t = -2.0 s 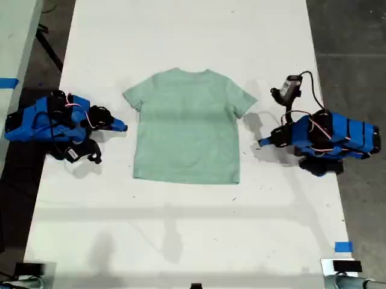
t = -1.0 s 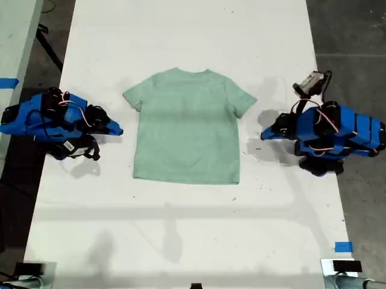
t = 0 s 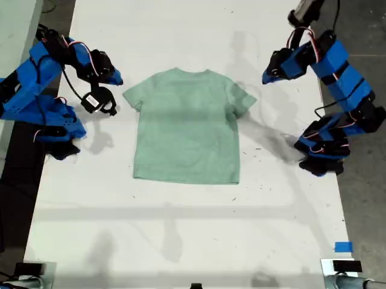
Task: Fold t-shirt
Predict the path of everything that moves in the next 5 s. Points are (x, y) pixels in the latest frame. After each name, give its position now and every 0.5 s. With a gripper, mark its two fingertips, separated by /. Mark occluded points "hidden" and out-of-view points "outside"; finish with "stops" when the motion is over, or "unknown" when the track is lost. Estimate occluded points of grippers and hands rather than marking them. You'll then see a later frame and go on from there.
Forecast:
robot's left gripper: (120, 83)/(120, 83) (120, 82)/(130, 79) (121, 81)/(132, 79) (122, 81)/(133, 79) (123, 81)/(133, 79) (125, 82)/(135, 79) (125, 84)/(136, 82) (125, 88)/(136, 86) (129, 91)/(140, 89) (134, 93)/(145, 91) (136, 83)/(137, 83)
robot's right gripper: (266, 80)/(266, 80) (268, 77)/(254, 75) (264, 92)/(250, 94) (259, 98)/(254, 98) (257, 83)/(256, 83) (221, 83)/(220, 83) (201, 109)/(200, 109) (208, 98)/(196, 98) (221, 105)/(211, 106) (223, 111)/(215, 112) (229, 113)/(222, 114)

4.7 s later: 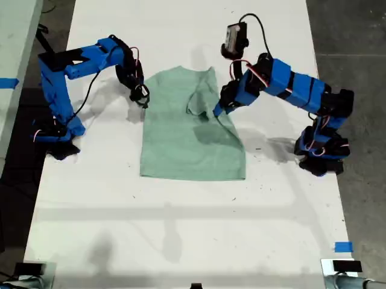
mint green t-shirt: (188, 127) (184, 124) (181, 123) (182, 123) (182, 123) (182, 123) (183, 124) (187, 125) (183, 125) stops
robot's left gripper: (137, 90)/(138, 90) (135, 68)/(135, 68) (174, 80)/(175, 80) (187, 80)/(198, 80) (150, 100)/(160, 103) (143, 139)/(154, 144) (144, 140)/(154, 145) (144, 140)/(155, 145) (143, 141)/(154, 146) (141, 142)/(152, 147) (135, 155)/(147, 159)
robot's right gripper: (226, 111)/(219, 112) (232, 113)/(225, 113) (239, 115)/(232, 115) (244, 119)/(237, 119) (253, 124)/(242, 125) (242, 146)/(229, 150) (236, 156)/(230, 158) (234, 149)/(233, 149) (204, 161)/(204, 161) (201, 165)/(187, 169) (211, 145)/(199, 148)

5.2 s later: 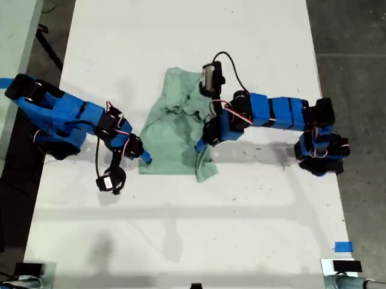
mint green t-shirt: (182, 126) (179, 126) (176, 127) (183, 128) (184, 128) (184, 128) (184, 128) (183, 128) (182, 127) (182, 135) (180, 136)
robot's left gripper: (135, 159)/(147, 163) (140, 160)/(142, 160) (132, 150)/(133, 150) (173, 163)/(173, 164) (178, 157)/(189, 164) (132, 159)/(143, 164) (149, 171)/(160, 176) (161, 174)/(172, 180) (167, 175)/(168, 175) (158, 186)/(158, 187) (155, 188)/(156, 188)
robot's right gripper: (212, 144)/(201, 147) (216, 142)/(206, 144) (220, 142)/(211, 144) (225, 142)/(217, 144) (227, 143)/(219, 145) (240, 155)/(233, 157) (225, 162)/(210, 167) (216, 170)/(201, 176) (206, 174)/(204, 175) (209, 186)/(207, 187) (203, 180)/(201, 181)

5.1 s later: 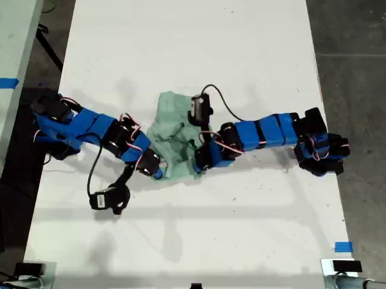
mint green t-shirt: (180, 136) (182, 123) stops
robot's left gripper: (158, 177)/(158, 177) (165, 119)/(166, 120) (167, 107)/(177, 109) (139, 75)/(154, 73) (122, 110)/(122, 110) (124, 130)/(124, 130) (123, 131)/(123, 131) (123, 131)/(123, 130) (123, 135)/(127, 133) stops
robot's right gripper: (201, 169)/(199, 169) (199, 121)/(197, 121) (199, 108)/(190, 109) (233, 79)/(221, 78) (257, 123)/(257, 123) (218, 131)/(218, 131) (181, 130)/(181, 130) (178, 84)/(178, 84) (209, 78)/(209, 78) (260, 131)/(260, 131) (261, 140)/(261, 140)

